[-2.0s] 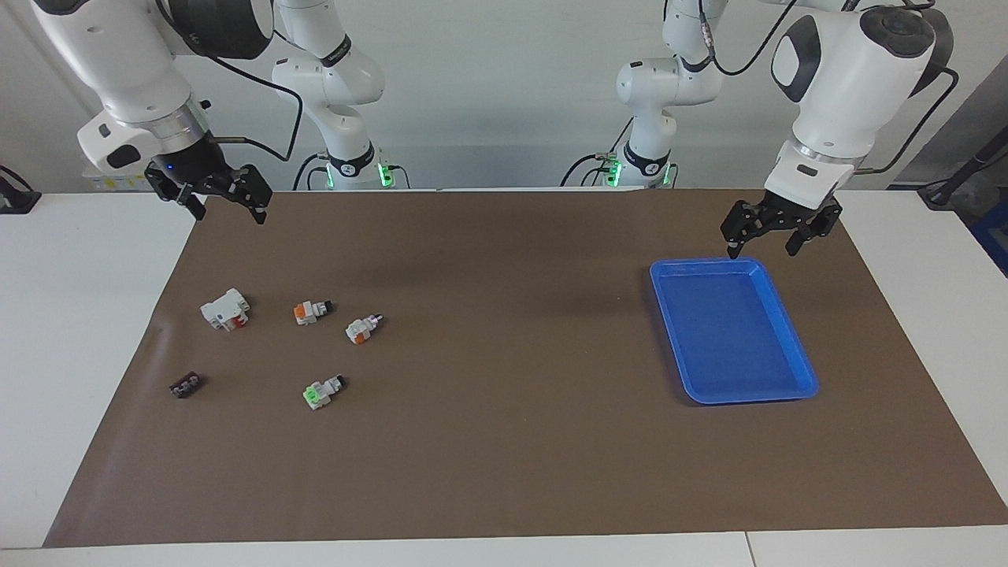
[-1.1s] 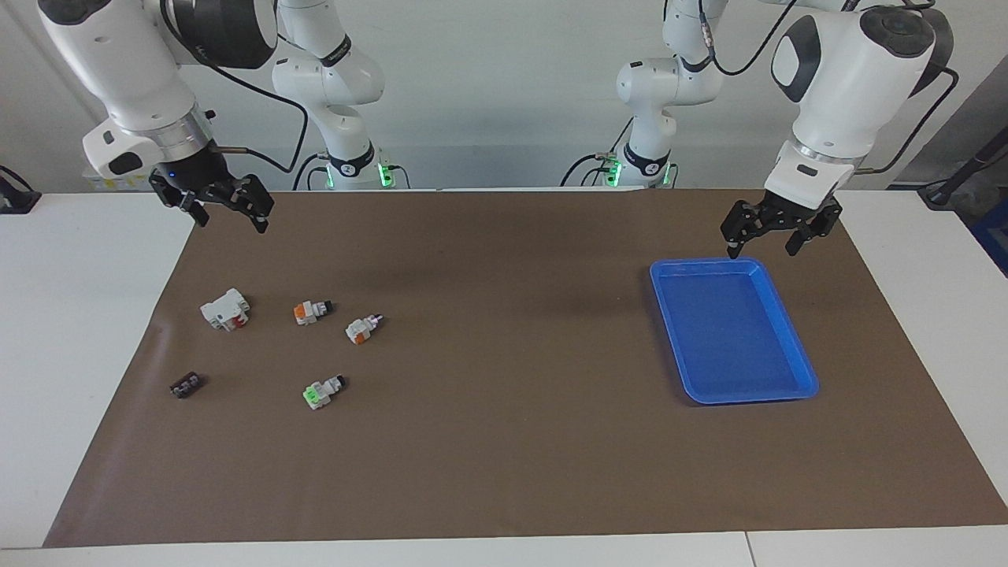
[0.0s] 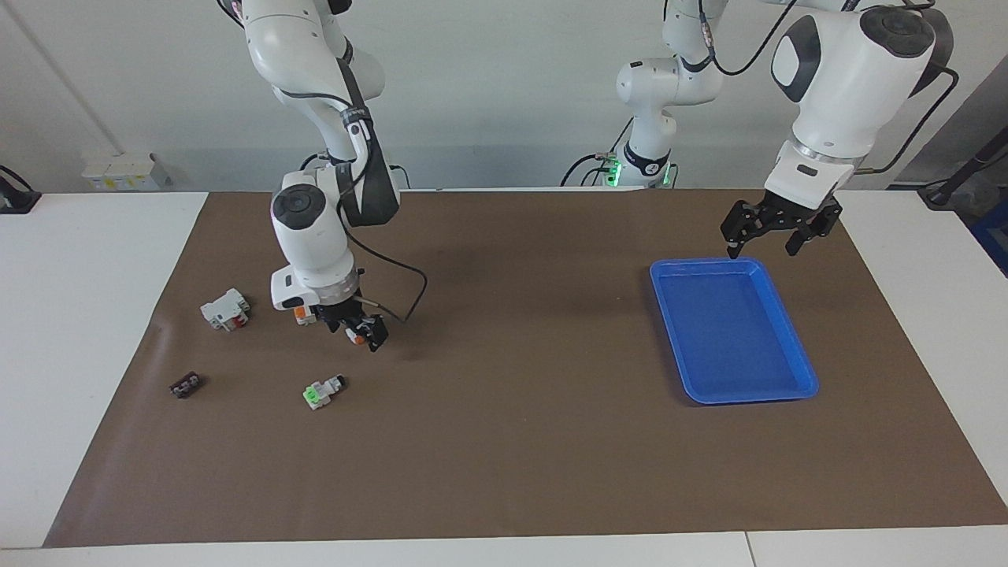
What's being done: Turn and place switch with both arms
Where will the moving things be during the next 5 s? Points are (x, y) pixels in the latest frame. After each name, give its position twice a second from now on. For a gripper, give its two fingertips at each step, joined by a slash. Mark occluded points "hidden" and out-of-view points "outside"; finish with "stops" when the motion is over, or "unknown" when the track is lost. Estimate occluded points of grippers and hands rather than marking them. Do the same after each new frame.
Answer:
small white switch with orange base and black knob: (364, 329) (364, 329) (364, 329) (364, 329) (364, 329) (364, 329) (360, 326) (385, 315) (442, 292) (526, 251) (575, 228)
robot's right gripper: (337, 331)/(374, 348) (339, 326)/(369, 349) (337, 317)/(363, 343) (344, 313)/(368, 340) (345, 313)/(367, 340) (346, 316)/(367, 340) (353, 325)/(361, 334) (383, 324)/(388, 334) (452, 293)/(455, 306) (526, 252)/(528, 266) (569, 232)/(573, 244)

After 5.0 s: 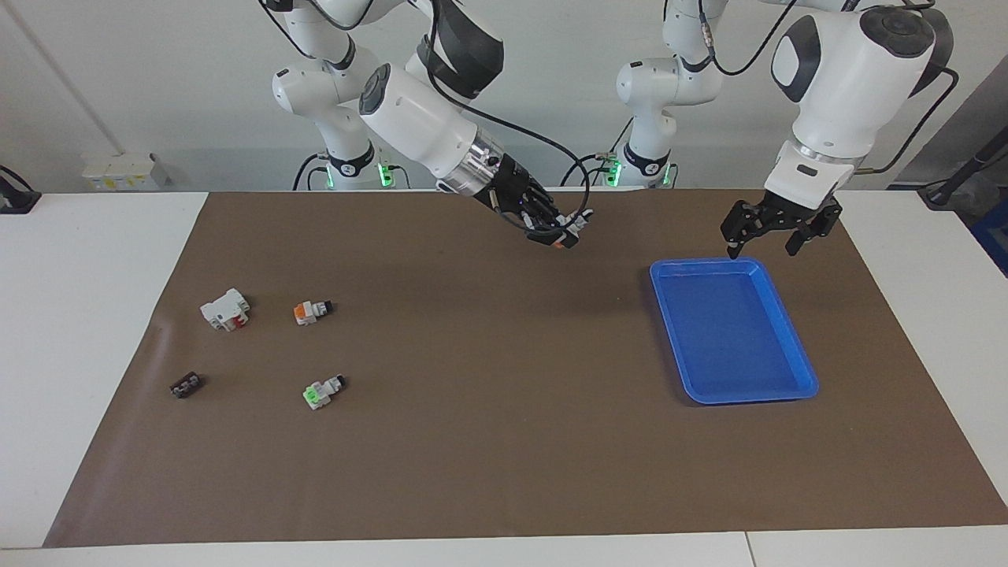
robot's left gripper: (735, 254)/(790, 251) (733, 260)/(788, 257) (701, 255)/(746, 263) (654, 227)/(684, 244) (604, 202)/(624, 220) (592, 200)/(608, 217) (582, 213)/(598, 228) (584, 214)/(592, 221) stops

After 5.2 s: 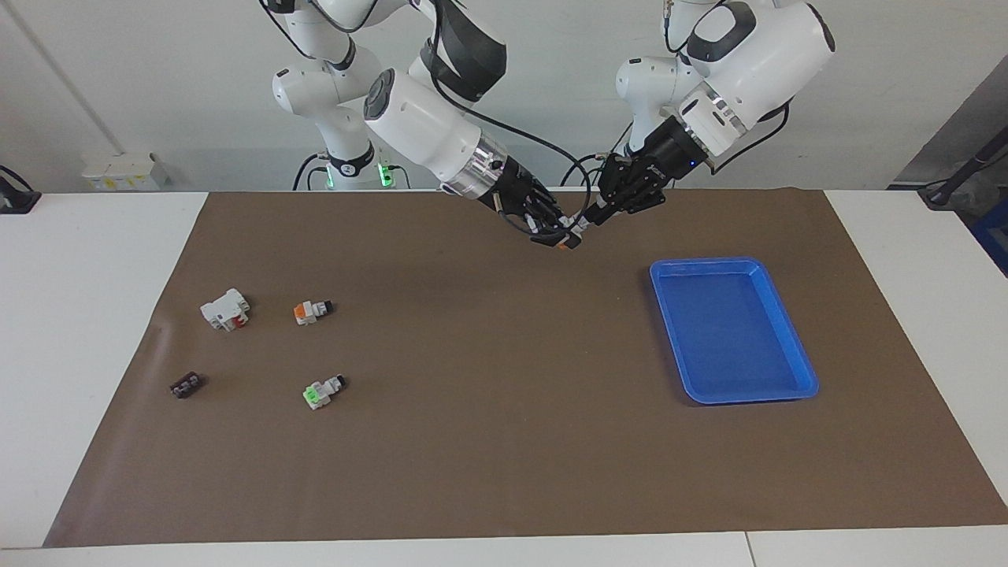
small white switch with orange base and black knob: (575, 230) (574, 230) (572, 230) (572, 230) (572, 230) (572, 230) (572, 229) (582, 235) (635, 250) (736, 265) (759, 279)
robot's left gripper: (590, 218)/(594, 220) (592, 220)/(595, 220) (592, 221)/(593, 219) (592, 222)/(592, 219) (592, 222)/(592, 219) (592, 222)/(592, 219) (592, 221)/(592, 219) (595, 224)/(595, 221) (657, 248)/(658, 245) (762, 257)/(764, 255) (780, 275)/(783, 272)
robot's right gripper: (573, 232)/(576, 244) (572, 232)/(575, 244) (571, 232)/(574, 245) (570, 232)/(573, 245) (570, 232)/(573, 245) (570, 232)/(574, 245) (569, 229)/(574, 247) (563, 216)/(572, 250) (541, 215)/(555, 243) (445, 264)/(475, 278) (292, 280)/(342, 290)

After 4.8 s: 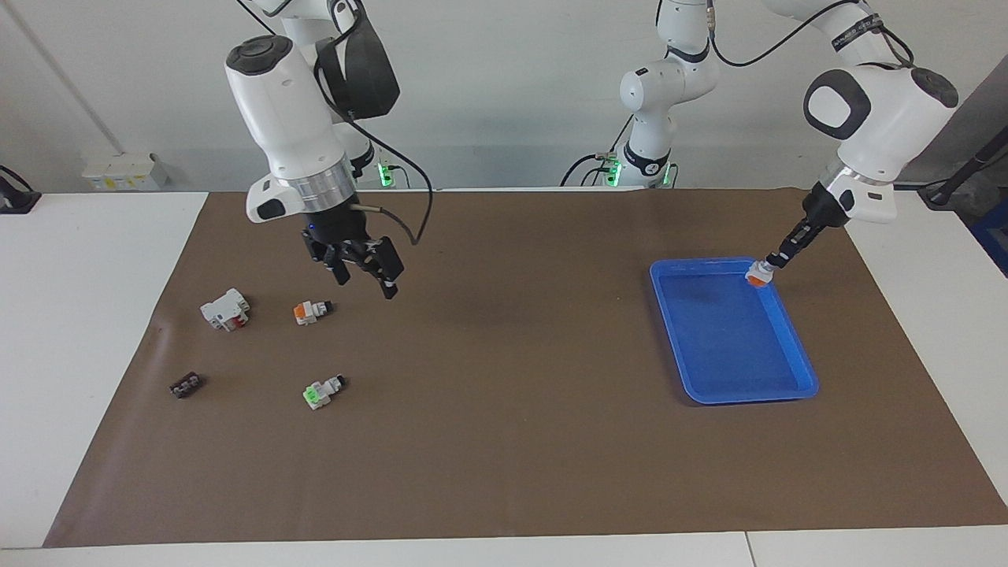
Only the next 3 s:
small white switch with orange base and black knob: (762, 273) (755, 288) (738, 317) stops
robot's left gripper: (781, 263)/(784, 261) (768, 282)/(771, 280) (778, 285)/(797, 277) (755, 273)/(787, 267) (713, 224)/(751, 222) (727, 215)/(782, 211) (742, 222)/(797, 218)
robot's right gripper: (344, 283)/(388, 295) (250, 253)/(302, 262) (243, 211)/(297, 219) (239, 198)/(293, 205) (223, 202)/(278, 207) stops

